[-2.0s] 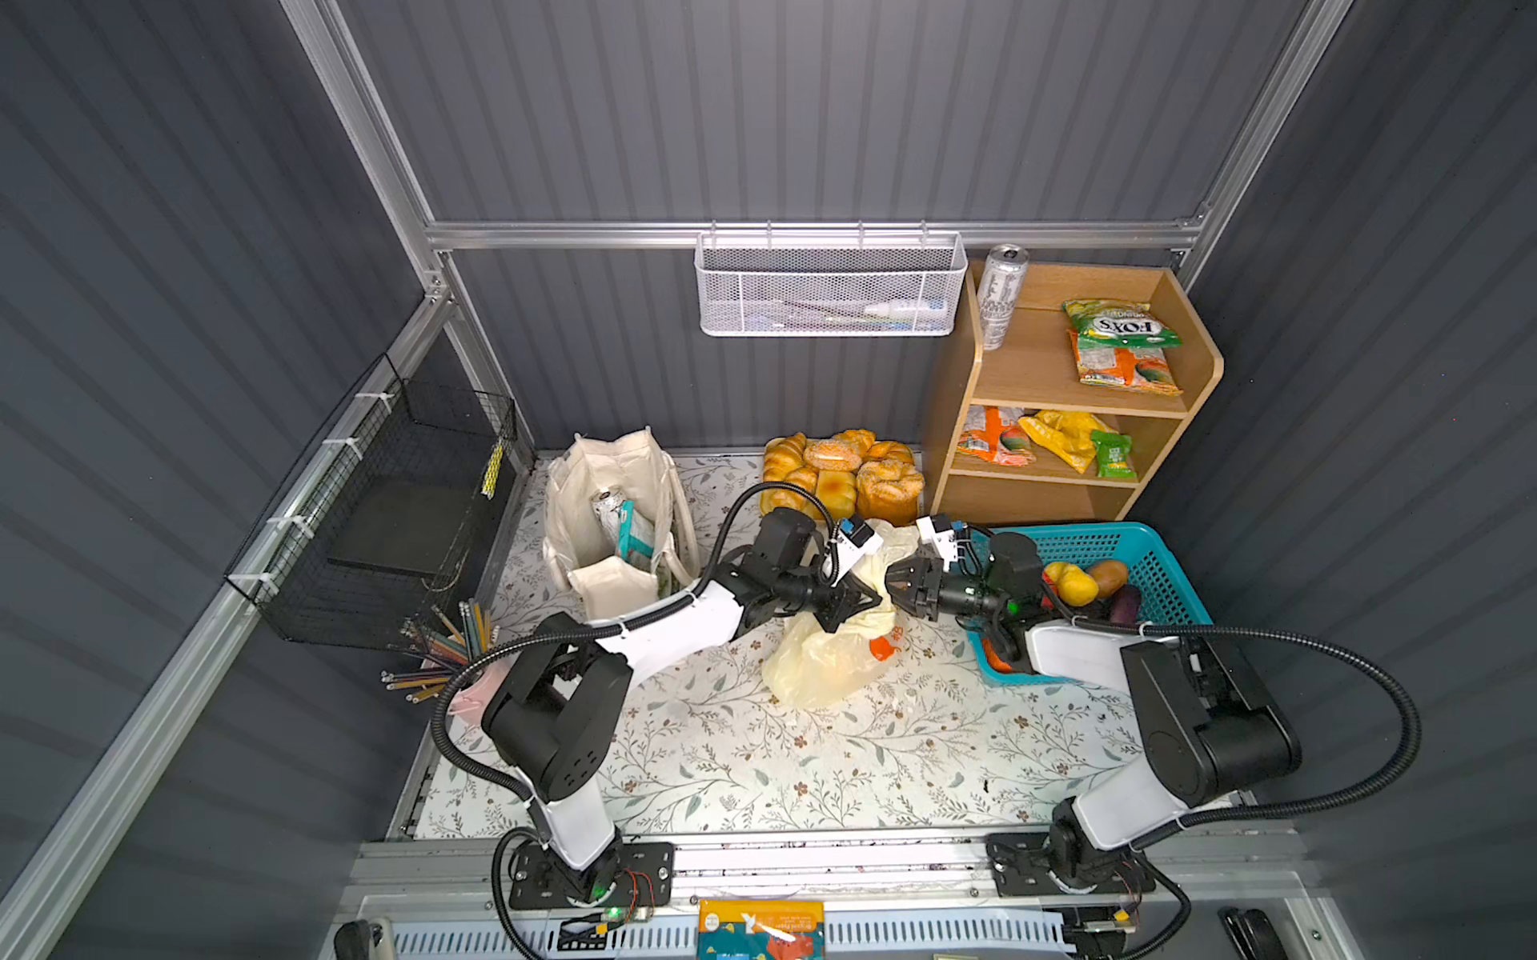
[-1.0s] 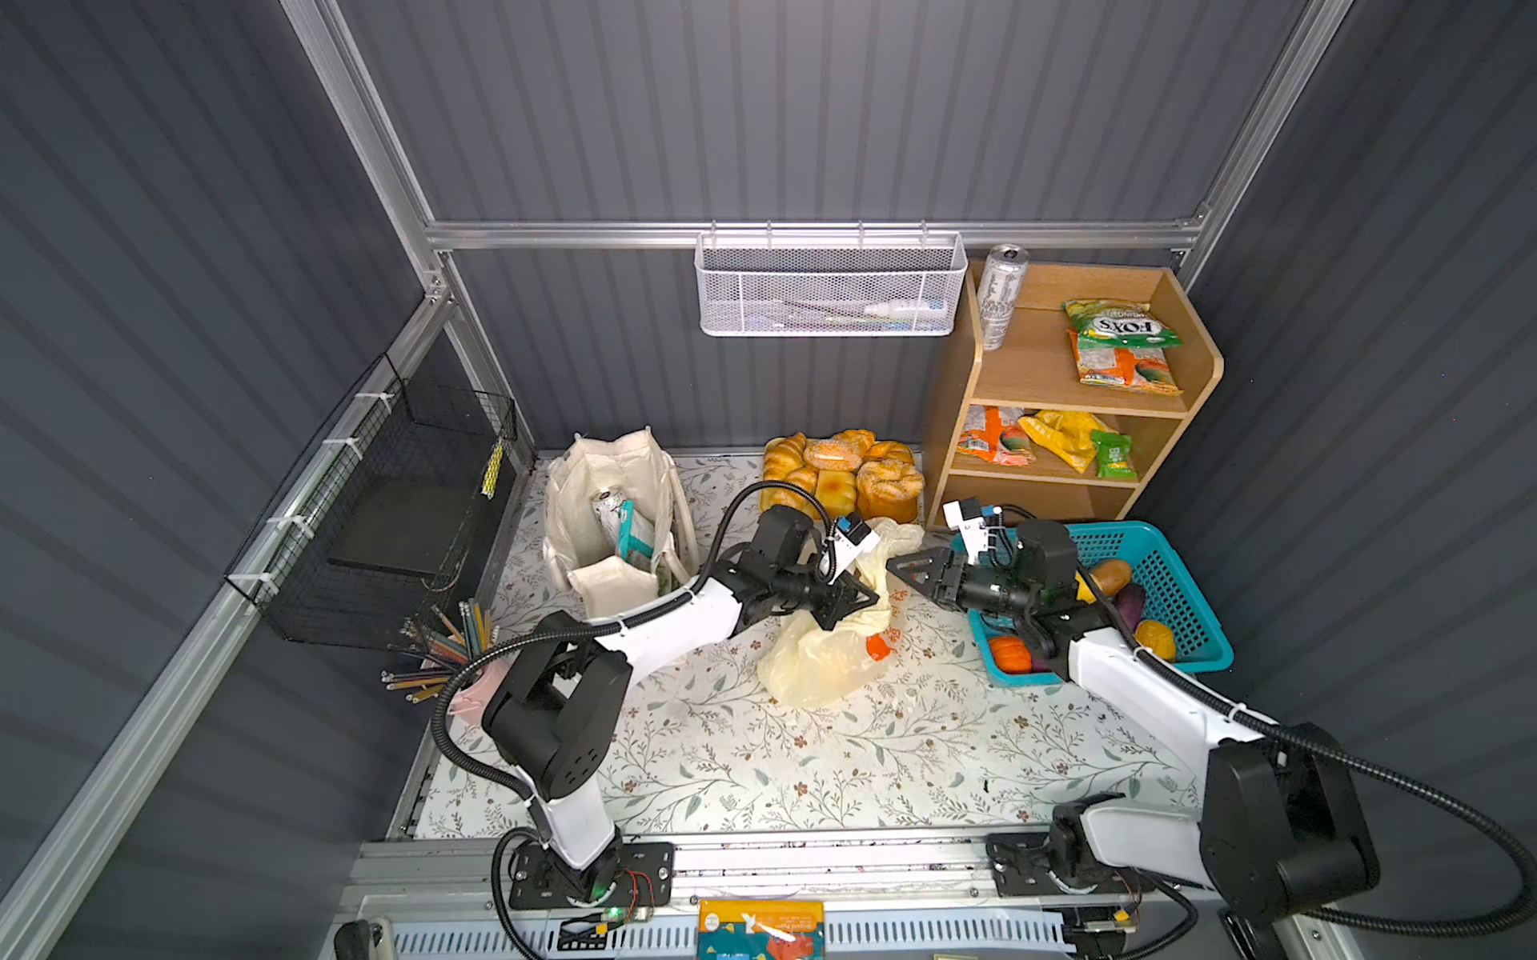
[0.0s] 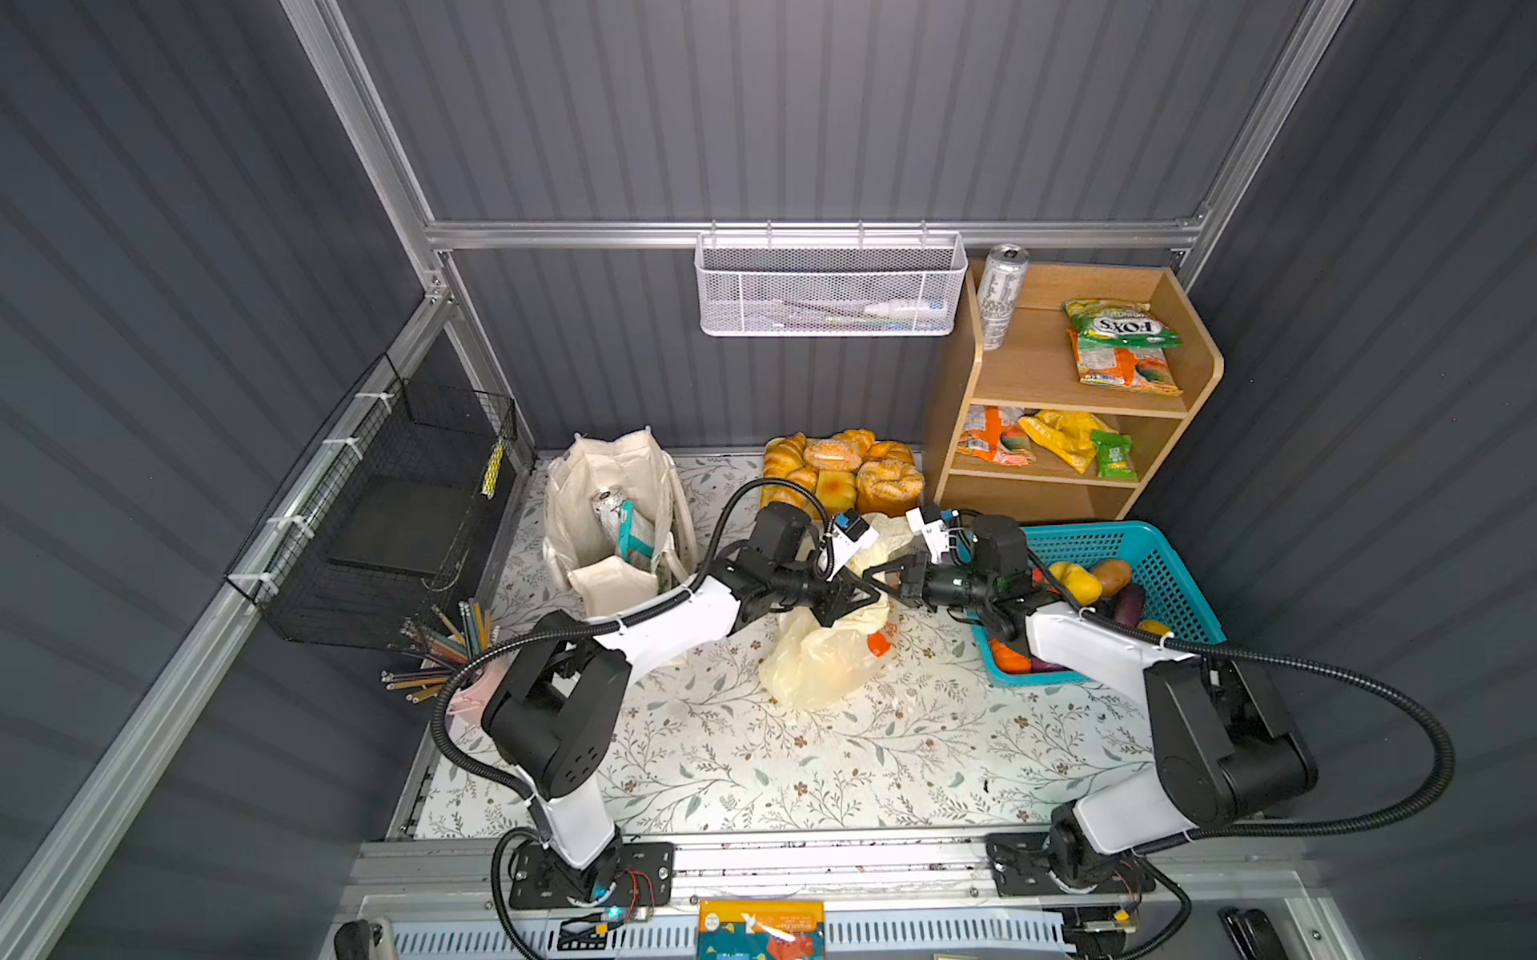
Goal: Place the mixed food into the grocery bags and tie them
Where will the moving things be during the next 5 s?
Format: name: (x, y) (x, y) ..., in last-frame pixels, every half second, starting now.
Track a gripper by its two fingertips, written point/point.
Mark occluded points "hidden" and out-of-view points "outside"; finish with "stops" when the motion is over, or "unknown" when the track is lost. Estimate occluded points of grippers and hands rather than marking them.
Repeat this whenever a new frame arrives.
robot's left gripper: (876, 595)/(880, 599) (843, 544)/(860, 561) (844, 583)/(860, 598) (822, 517)/(866, 547) (887, 521)/(890, 523) (850, 579)/(862, 585) (850, 559)/(865, 565) (861, 552)/(870, 555) (860, 568)/(868, 570) stops

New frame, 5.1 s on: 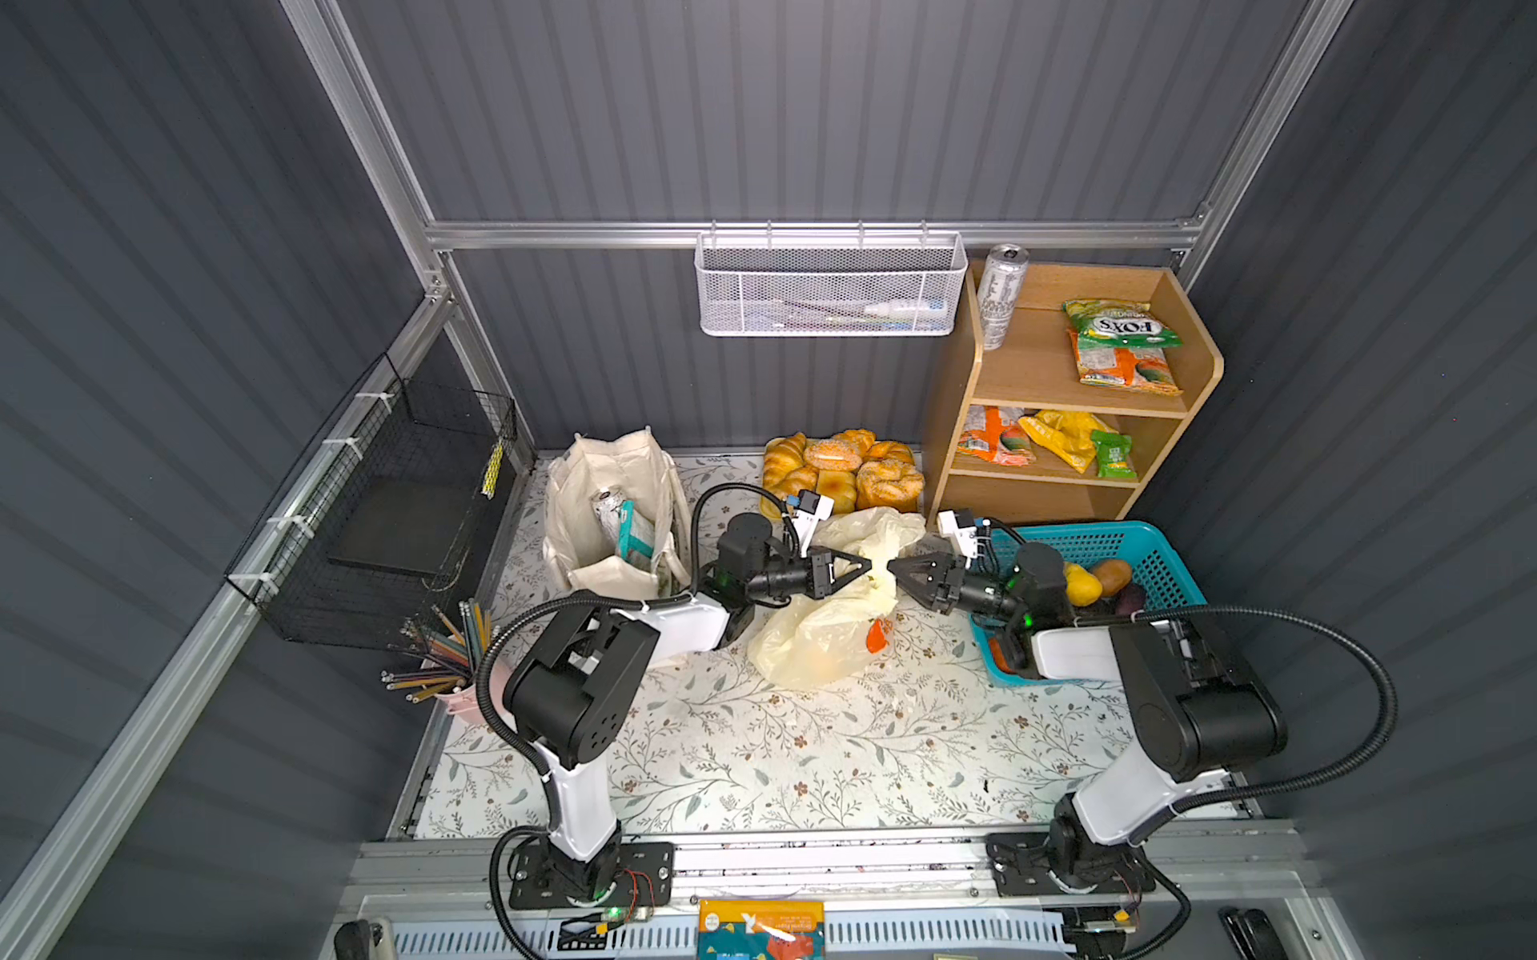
robot's left gripper: (870, 565)/(871, 565) (867, 564)/(867, 564) (867, 564)/(868, 564) (867, 564)/(868, 565) (868, 566)/(868, 566) (868, 566)/(869, 566) (868, 565)/(869, 565) (848, 544)/(848, 544) (830, 540)/(830, 540) (839, 530)/(840, 530) (813, 503)/(814, 503)
robot's right gripper: (888, 566)/(888, 573) (914, 583)/(917, 593) (875, 599)/(883, 606) (859, 583)/(868, 589) (852, 587)/(859, 592) (850, 602)/(854, 610) (848, 593)/(848, 594) (883, 593)/(883, 594) (908, 592)/(909, 593) stops

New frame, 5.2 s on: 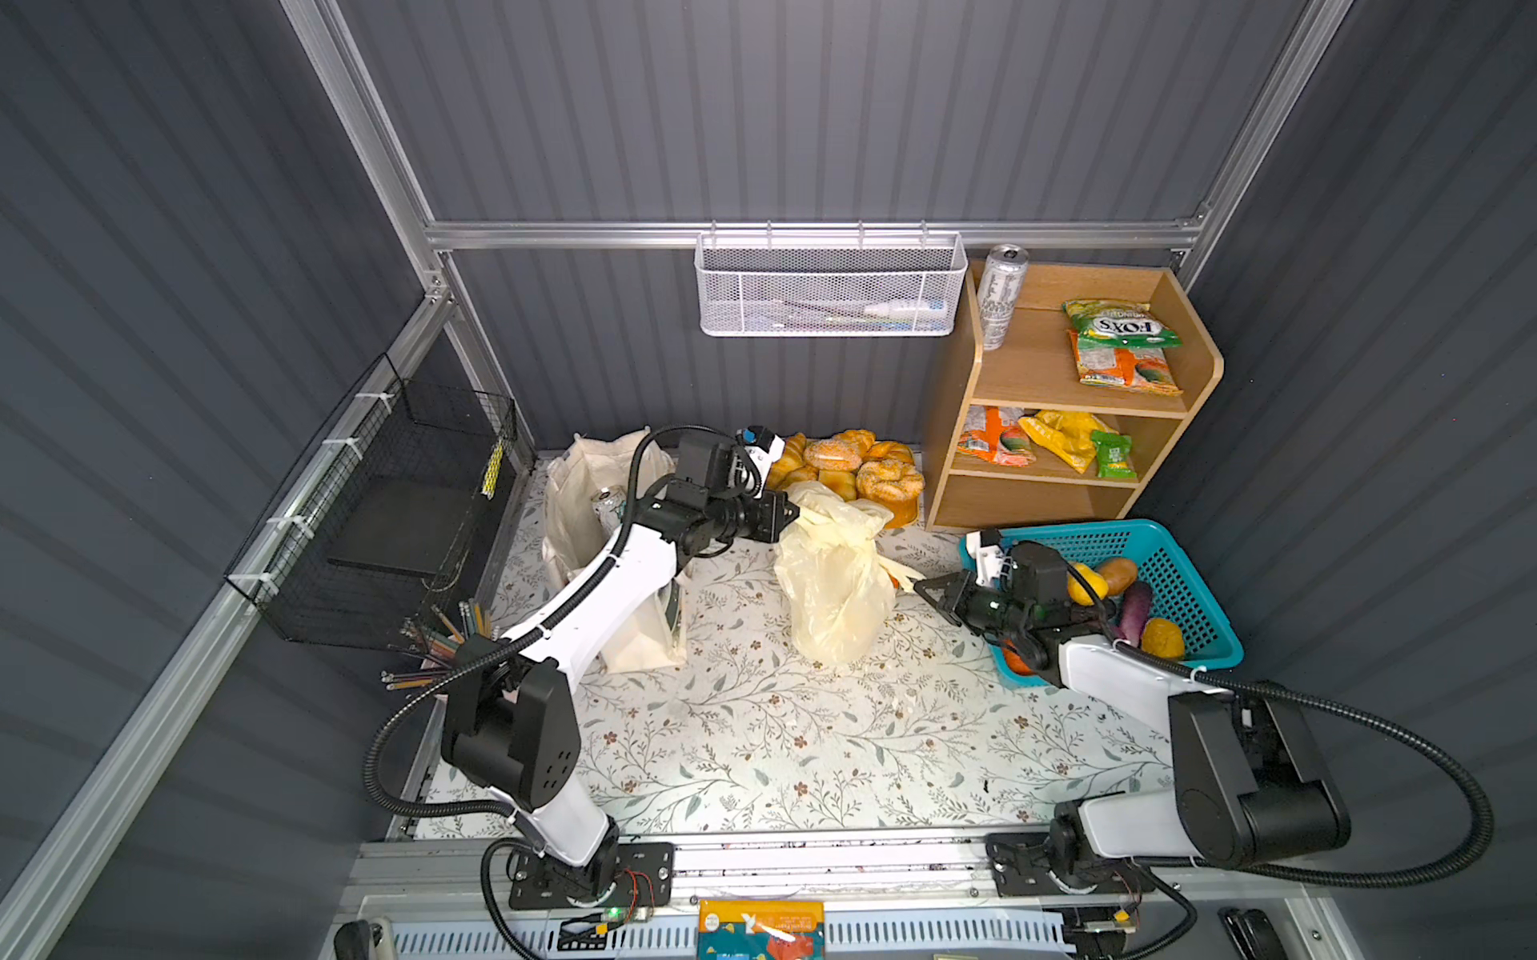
pale yellow plastic bag: (836, 574) (827, 586) (826, 590) (822, 595) (764, 573) (730, 545) (735, 578) (732, 584) (729, 587) (748, 574) (766, 517)
robot's left gripper: (794, 510)/(795, 510) (750, 512)/(750, 512) (745, 521)/(746, 521) (768, 528)/(769, 528) (737, 512)/(788, 523) (725, 463)/(782, 476) (735, 494)/(788, 503) (739, 496)/(791, 505) (740, 498)/(793, 506) (720, 469)/(778, 480) (688, 462)/(753, 476)
robot's right gripper: (918, 587)/(919, 588) (920, 592)/(921, 593) (920, 596)/(922, 597) (917, 596)/(938, 608) (877, 558)/(906, 566) (834, 536)/(871, 538) (813, 534)/(851, 535) (768, 540)/(805, 536) (752, 551)/(778, 546) (776, 548)/(778, 548) (828, 536)/(831, 536)

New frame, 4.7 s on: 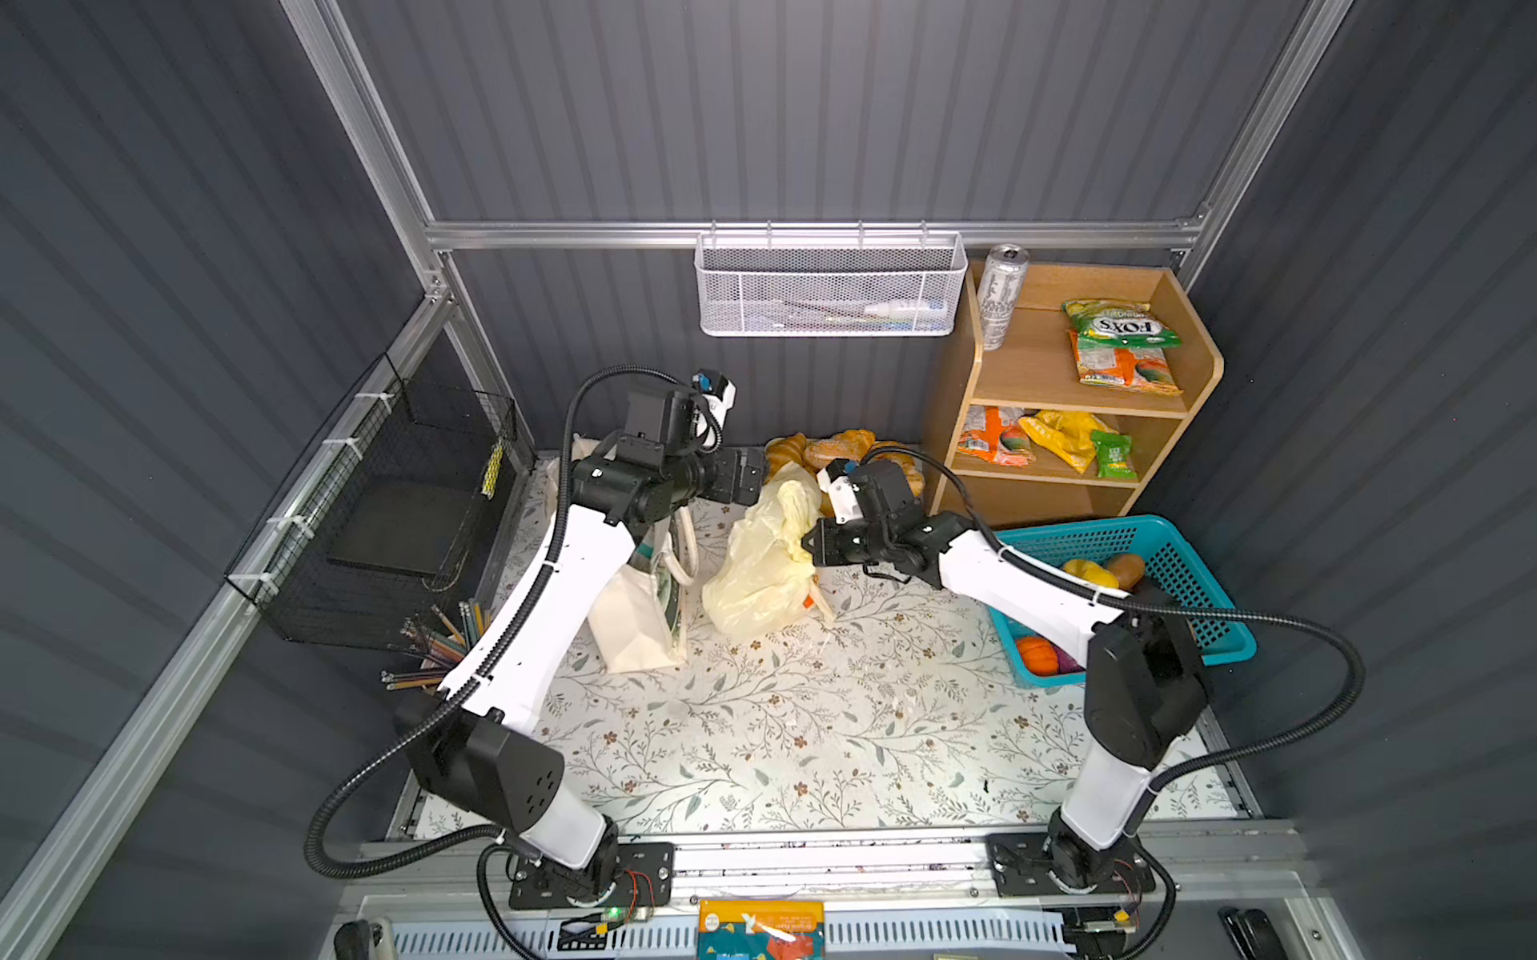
pale yellow plastic bag: (766, 562) (766, 478) (786, 419) (870, 455) (887, 456) (911, 442) (926, 418) (862, 396) (783, 473) (766, 518) (760, 538)
cream canvas tote bag: (624, 550) (624, 551) (625, 552) (631, 552) (650, 560) (705, 583) (749, 583) (766, 576) stops
robot's left gripper: (706, 455)/(768, 469) (641, 434)/(711, 442) (605, 406)/(674, 406) (659, 490)/(714, 493) (697, 502)/(699, 502) (786, 519)/(788, 519) (793, 496)/(849, 502) (665, 417)/(734, 415) (646, 437)/(711, 433) (653, 454)/(717, 452) (655, 455)/(718, 453)
robot's right gripper: (803, 542)/(805, 542) (840, 503)/(843, 503) (823, 413)/(825, 413) (920, 460)/(922, 460) (936, 459)/(939, 460) (961, 451)/(963, 452) (983, 442)/(985, 442) (910, 400)/(913, 400) (818, 456)/(821, 455) (788, 523)/(790, 521) (779, 573)/(782, 572)

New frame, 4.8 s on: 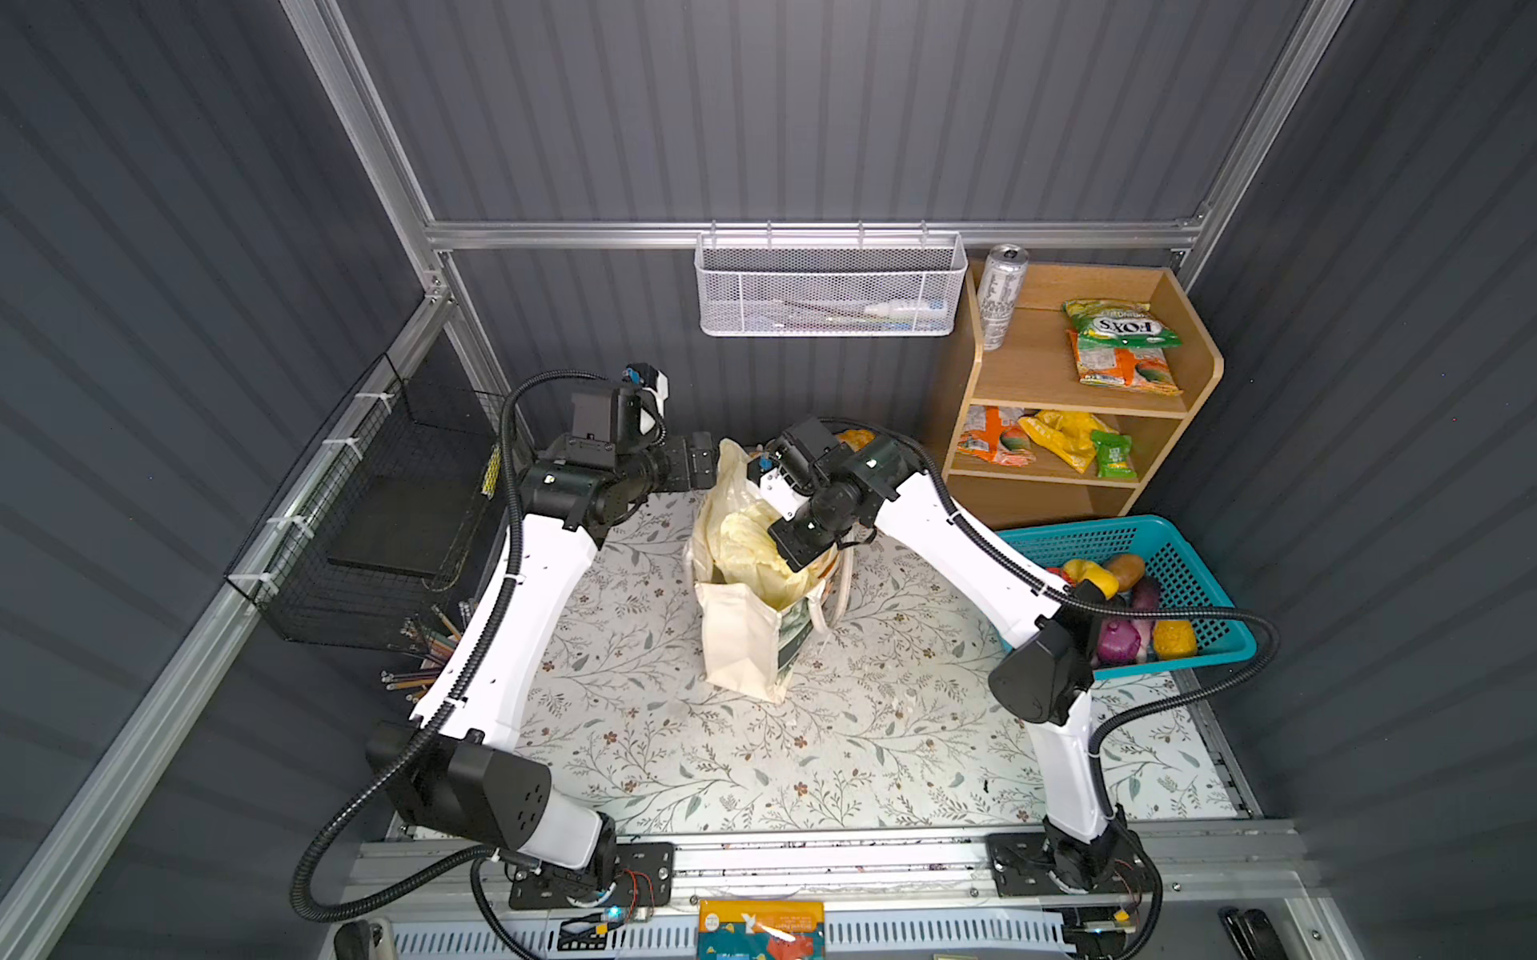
robot's left gripper: (654, 455)/(717, 452) (656, 455)/(719, 453) (659, 454)/(721, 451) (655, 460)/(718, 455) (653, 458)/(717, 452) (652, 456)/(715, 450) (651, 456)/(715, 450) (627, 419)/(695, 415) (587, 513)/(653, 504) (563, 571)/(626, 559) (581, 603)/(640, 595)
robot's right gripper: (781, 555)/(783, 553) (769, 568)/(791, 553) (767, 489)/(790, 477) (734, 548)/(752, 542) (730, 535)/(754, 528) (730, 519)/(755, 510) (728, 559)/(752, 552) (884, 441)/(921, 436) (1046, 503)/(1098, 532) (1063, 543)/(1127, 571) (1034, 575)/(1099, 592)

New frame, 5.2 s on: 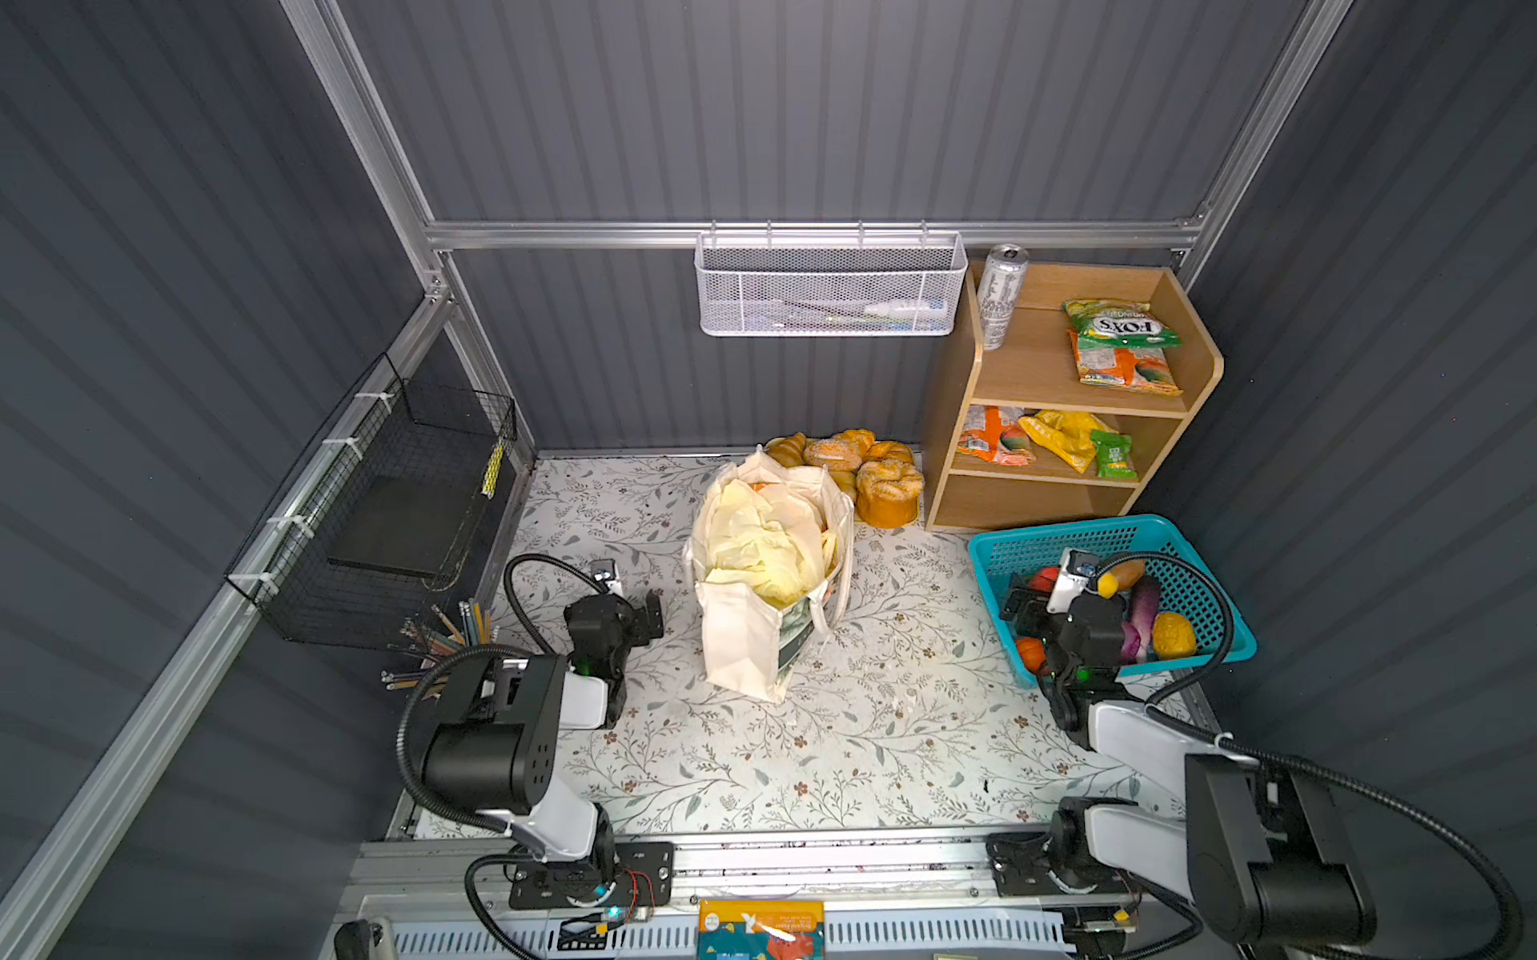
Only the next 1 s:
robot's left gripper: (593, 599)/(650, 594) (610, 574)/(665, 575) (604, 580)/(659, 579)

